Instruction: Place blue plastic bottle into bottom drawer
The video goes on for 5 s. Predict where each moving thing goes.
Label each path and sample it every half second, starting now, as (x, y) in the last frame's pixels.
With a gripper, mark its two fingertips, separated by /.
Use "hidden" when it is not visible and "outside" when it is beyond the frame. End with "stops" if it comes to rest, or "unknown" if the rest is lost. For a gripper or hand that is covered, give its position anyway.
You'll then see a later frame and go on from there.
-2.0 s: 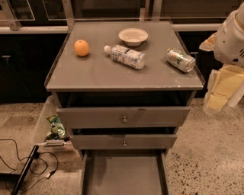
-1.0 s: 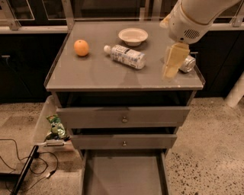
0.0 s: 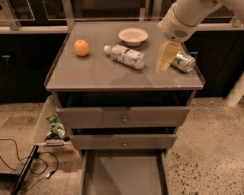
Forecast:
plastic bottle with white cap: (126, 57) (126, 57) (126, 57) (126, 57) (126, 57) (125, 58) (124, 58) (123, 58) (125, 56) (134, 55) (146, 58)
gripper with yellow fingers: (160, 73)/(158, 26) (149, 70)/(152, 30) (139, 67)/(146, 35) (131, 67)/(137, 39) (125, 68)/(132, 43) (123, 66)/(130, 46) (124, 64)/(129, 48) (125, 62)/(129, 49) (127, 61)/(131, 48) (136, 62)/(140, 46) (149, 67)/(152, 48)

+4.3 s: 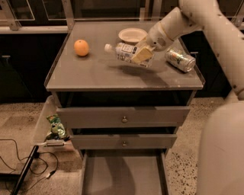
plastic bottle with white cap: (130, 54) (142, 57) (149, 69) (155, 86) (161, 103) (156, 124) (151, 144) (149, 149) (147, 153) (143, 164) (141, 169)
gripper with yellow fingers: (132, 60)/(136, 46) (145, 65)/(148, 48) (153, 79)/(156, 60) (159, 97)/(163, 77) (165, 115)/(169, 95) (160, 134)/(164, 116) (155, 154)/(159, 137) (152, 160)/(157, 144) (150, 163)/(154, 149) (146, 173)/(150, 159) (144, 178)/(148, 164)

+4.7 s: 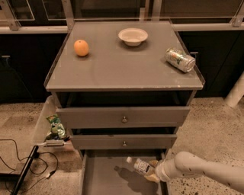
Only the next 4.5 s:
plastic bottle with white cap: (142, 167) (141, 170) (140, 172) (138, 174) (136, 176) (136, 176) (135, 178) (135, 181) stops
gripper with yellow fingers: (145, 177)/(149, 162) (144, 179)/(148, 165) (142, 181)/(147, 168) (140, 183)/(145, 170) (137, 184)/(141, 171) (137, 184)/(141, 171) (137, 188)/(140, 173) (138, 193)/(142, 172) (142, 193)/(147, 166) (147, 193)/(150, 162)

